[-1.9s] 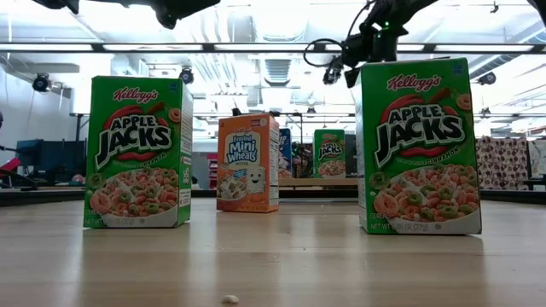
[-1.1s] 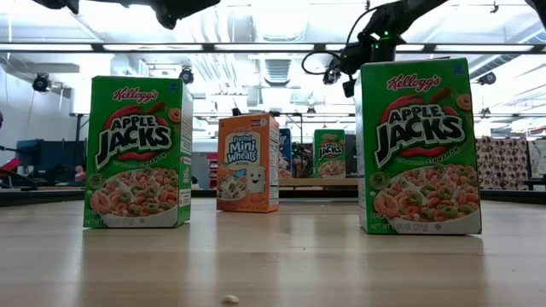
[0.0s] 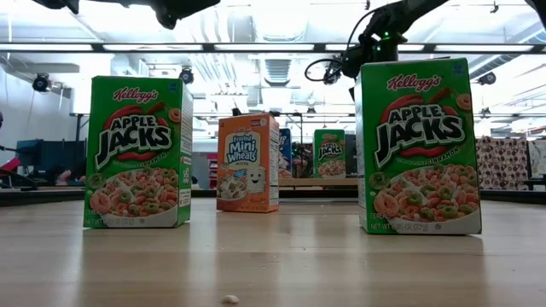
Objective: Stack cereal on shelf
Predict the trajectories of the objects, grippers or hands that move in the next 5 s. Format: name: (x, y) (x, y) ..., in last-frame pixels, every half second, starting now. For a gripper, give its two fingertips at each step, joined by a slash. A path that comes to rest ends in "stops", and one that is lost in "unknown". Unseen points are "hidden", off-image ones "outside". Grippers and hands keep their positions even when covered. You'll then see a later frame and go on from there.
orange Mini-Wheats cereal box: (247, 162) (247, 162) (247, 162) (247, 162) (247, 162) (247, 162) (247, 162) (247, 162) (252, 157) (278, 132) (315, 100)
robot's left gripper: outside outside (218, 9)/outside (231, 42)/(232, 25) (253, 62)/(259, 45) (238, 91)/(241, 77) (256, 98)/(254, 84) (257, 123)/(250, 118) (255, 127)/(251, 125) (289, 72)/(287, 69) (316, 39)/(319, 38)
robot's right gripper: (387, 134)/(387, 134) (386, 134)/(386, 134) (342, 99)/(342, 99) (334, 80)/(334, 80) (350, 55)/(350, 55) (368, 38)/(367, 38) (369, 40)/(369, 40) (369, 42)/(369, 42) (369, 43)/(369, 43) (372, 54)/(372, 54) (387, 29)/(386, 29)

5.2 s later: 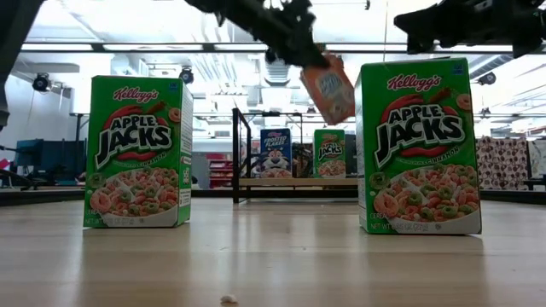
orange Mini-Wheats cereal box: (330, 87) (349, 128) (345, 147) stops
robot's left gripper: (321, 65)/(325, 63) (342, 101)/(347, 100) (344, 102)/(353, 101) (336, 83)/(345, 79) (305, 26)/(307, 15) outside outside (171, 12)/outside (171, 16)/(169, 3) stops
robot's right gripper: (394, 20)/(394, 20) (397, 20)/(396, 21) (397, 21)/(396, 21) (391, 27)/(391, 27) (384, 48)/(384, 48) (375, 54)/(375, 54) (347, 64)/(347, 64) (337, 88)/(337, 88) (333, 104)/(333, 104) (343, 103)/(338, 107) (346, 112)/(338, 115)

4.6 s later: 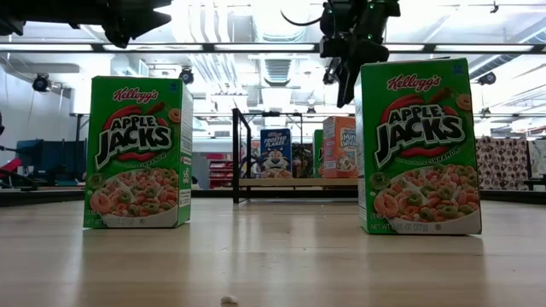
orange Mini-Wheats cereal box: (345, 147) (345, 147) (344, 147) (344, 147) (352, 147) (361, 147) (370, 146) hidden hidden hidden hidden
robot's right gripper: (344, 104)/(338, 108) (344, 115)/(337, 117) (343, 127)/(337, 128) (343, 119)/(338, 120) (348, 131)/(341, 132) (351, 131)/(346, 132) (370, 124)/(367, 125) (387, 134)/(384, 134) stops

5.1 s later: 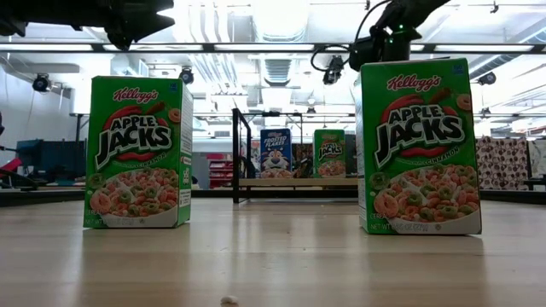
robot's left gripper: (174, 20)/(172, 7) (174, 20)/(172, 7) (174, 20)/(172, 7) (174, 20)/(172, 7) (174, 20)/(172, 6) (174, 20)/(172, 7) (174, 20)/(172, 7) (175, 39)/(179, 27) (196, 46)/(200, 35) (139, 107)/(155, 107) (119, 117)/(137, 120)
robot's right gripper: (390, 133)/(386, 133) (381, 114)/(377, 116) (355, 106)/(355, 106) (353, 123)/(353, 123) (364, 133)/(364, 133) (365, 133)/(365, 133) (365, 133)/(365, 133) (345, 111)/(345, 111) (334, 86)/(333, 86) (344, 76)/(344, 76) (340, 72)/(340, 72)

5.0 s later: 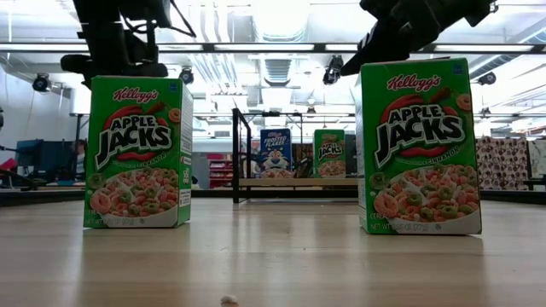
orange Mini-Wheats cereal box: hidden hidden hidden hidden hidden hidden hidden hidden (211, 74) (280, 61) (323, 89)
robot's left gripper: (119, 117)/(137, 120) (119, 122)/(138, 123) (124, 131)/(144, 132) (124, 131)/(146, 133) (122, 132)/(147, 133) (122, 147)/(147, 149) (127, 148)/(143, 149) (155, 114)/(168, 112) (197, 42)/(207, 32) (269, 40)/(277, 36) (317, 68)/(325, 67)
robot's right gripper: (340, 72)/(340, 72) (344, 77)/(344, 77) (345, 79)/(345, 79) (345, 79)/(345, 79) (345, 79)/(345, 79) (345, 79)/(345, 79) (346, 79)/(345, 79) (359, 65)/(359, 65) (384, 28)/(384, 28) (402, 11)/(402, 11) outside

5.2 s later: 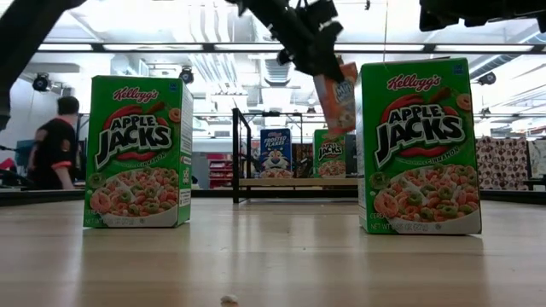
orange Mini-Wheats cereal box: (340, 101) (343, 127) (345, 147) stops
robot's left gripper: (330, 77)/(338, 76) (338, 111)/(346, 110) (337, 121)/(349, 121) (320, 100)/(330, 98) (293, 71)/(300, 65) (238, 55)/(240, 45) (209, 42)/(211, 31) (209, 40)/(211, 30) (210, 44)/(212, 34) stops
robot's right gripper: outside outside outside (413, 10)/(412, 10) (408, 15)/(408, 15) (383, 44)/(383, 44) (364, 74)/(364, 74) (342, 96)/(342, 96) (342, 113)/(339, 117) (347, 118)/(337, 120) (349, 126)/(341, 128)

